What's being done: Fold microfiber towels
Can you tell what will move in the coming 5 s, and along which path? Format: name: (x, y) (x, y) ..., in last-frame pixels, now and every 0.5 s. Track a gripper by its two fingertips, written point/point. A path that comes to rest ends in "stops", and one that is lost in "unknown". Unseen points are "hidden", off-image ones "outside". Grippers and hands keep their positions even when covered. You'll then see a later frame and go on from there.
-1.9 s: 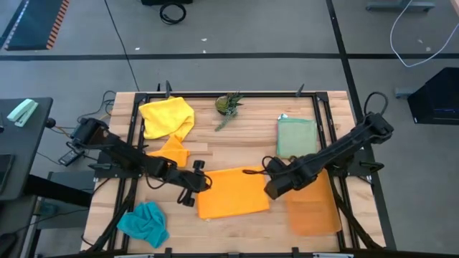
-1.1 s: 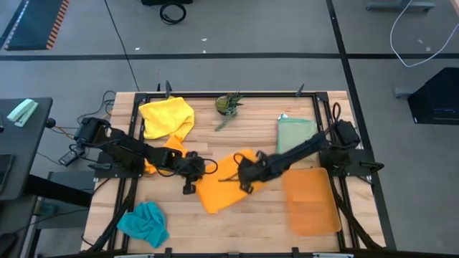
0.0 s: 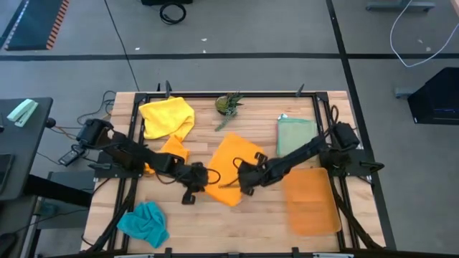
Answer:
robot's left gripper: (204, 192)/(204, 192) (214, 188)/(214, 189) (212, 191)/(212, 191) (220, 199)/(219, 201) (219, 198)/(216, 206) (218, 197)/(216, 203) (217, 199)/(217, 201) (217, 200)/(217, 200) (219, 198)/(219, 198) (217, 197)/(217, 198) (213, 197)/(213, 197)
robot's right gripper: (246, 172)/(246, 172) (245, 170)/(245, 170) (241, 193)/(241, 193) (257, 195)/(257, 194) (258, 201)/(257, 194) (260, 201)/(259, 193) (258, 201)/(257, 194) (257, 201)/(257, 196) (251, 195)/(251, 195) (246, 206)/(246, 206) (248, 207)/(248, 207)

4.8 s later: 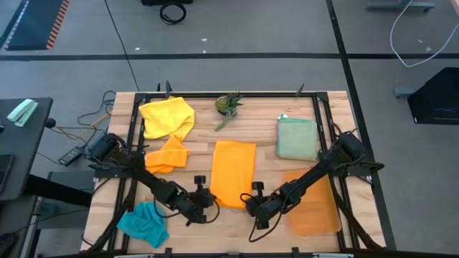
robot's left gripper: (216, 197)/(216, 197) (211, 200)/(211, 203) (209, 200)/(209, 204) (213, 199)/(213, 200) (208, 196)/(208, 196) (214, 198)/(214, 199) (214, 199)/(214, 200) (213, 199)/(213, 199) (209, 197)/(209, 197) (213, 203)/(213, 204) (207, 205)/(207, 206)

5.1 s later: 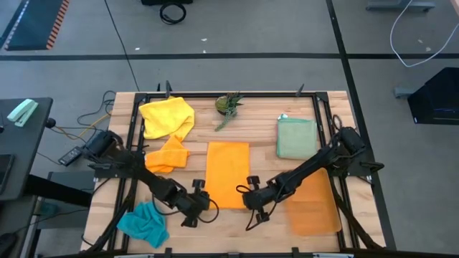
folded orange microfiber towel: (228, 176) (228, 176) (228, 176) (227, 174) (226, 174) (226, 175) (226, 175) (225, 177) (225, 181) (227, 194) (229, 195)
robot's left gripper: (208, 205)/(208, 205) (218, 169)/(218, 170) (217, 155)/(217, 155) (212, 153)/(212, 153) (214, 165)/(214, 166) (205, 207)/(203, 210) (205, 201)/(200, 210) (203, 202)/(200, 207) (202, 204)/(201, 206) (202, 223)/(202, 223) (210, 191)/(210, 191)
robot's right gripper: (246, 203)/(246, 203) (240, 169)/(240, 169) (242, 145)/(242, 145) (242, 146)/(242, 146) (240, 151)/(240, 151) (245, 202)/(244, 199) (243, 209)/(242, 199) (244, 213)/(242, 204) (244, 211)/(243, 207) (249, 221)/(249, 220) (250, 188)/(250, 188)

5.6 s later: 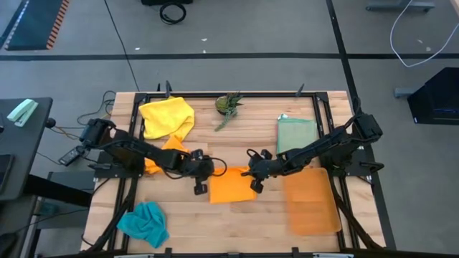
folded orange microfiber towel: (232, 185) (232, 183) (232, 183) (232, 179) (232, 177) (232, 177) (232, 177) (232, 177) (232, 177) (236, 173) (244, 167)
robot's left gripper: (210, 174)/(210, 176) (210, 162)/(211, 167) (214, 173)/(214, 173) (212, 167)/(212, 168) (214, 159)/(214, 160) (217, 182)/(217, 183) (219, 173)/(220, 174) (209, 172)/(213, 175) (209, 170)/(215, 175) (212, 171)/(216, 173) (219, 169)/(220, 170)
robot's right gripper: (247, 173)/(248, 172) (246, 169)/(248, 162) (245, 170)/(245, 170) (248, 165)/(248, 165) (248, 162)/(248, 161) (250, 170)/(250, 170) (250, 166)/(250, 165) (252, 174)/(257, 168) (250, 177)/(257, 171) (247, 175)/(253, 170) (248, 170)/(248, 169)

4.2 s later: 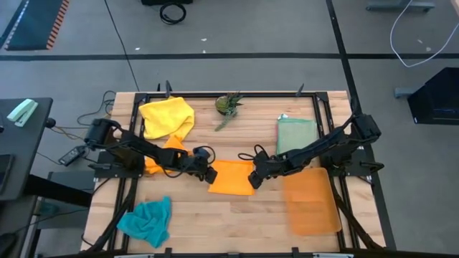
folded orange microfiber towel: (232, 177) (239, 171) (247, 164) (266, 152) (291, 136) (298, 136) stops
robot's left gripper: (210, 170)/(216, 174) (213, 171)/(215, 173) (229, 166)/(229, 166) (254, 139)/(254, 140) (281, 132)/(281, 133) (283, 134)/(283, 134) (279, 130)/(281, 132) (277, 125)/(283, 131) (286, 128)/(286, 129) (283, 130)/(283, 131) (273, 129)/(273, 131)
robot's right gripper: (249, 177)/(256, 171) (247, 173)/(250, 170) (251, 165)/(251, 164) (280, 140)/(280, 140) (311, 129)/(311, 129) (313, 129)/(313, 129) (314, 131)/(315, 130) (313, 129)/(322, 125) (306, 135)/(309, 133) (303, 135)/(303, 135) (300, 134)/(301, 134)

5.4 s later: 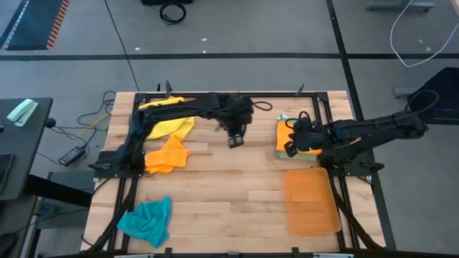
robot's left gripper: (239, 132)/(239, 134) (211, 139)/(211, 141) (177, 145)/(177, 145) (168, 175)/(168, 179) (169, 186)/(166, 196) (175, 162)/(175, 173) (172, 161)/(173, 170) (166, 159)/(168, 167) (159, 159)/(160, 165) (162, 160)/(162, 164) (163, 158)/(163, 159)
robot's right gripper: (289, 136)/(289, 136) (266, 149)/(266, 148) (248, 163)/(248, 162) (242, 165)/(242, 165) (242, 162)/(243, 161) (242, 160)/(242, 160) (244, 164)/(244, 163) (244, 164)/(244, 163) (245, 167)/(245, 167) stops

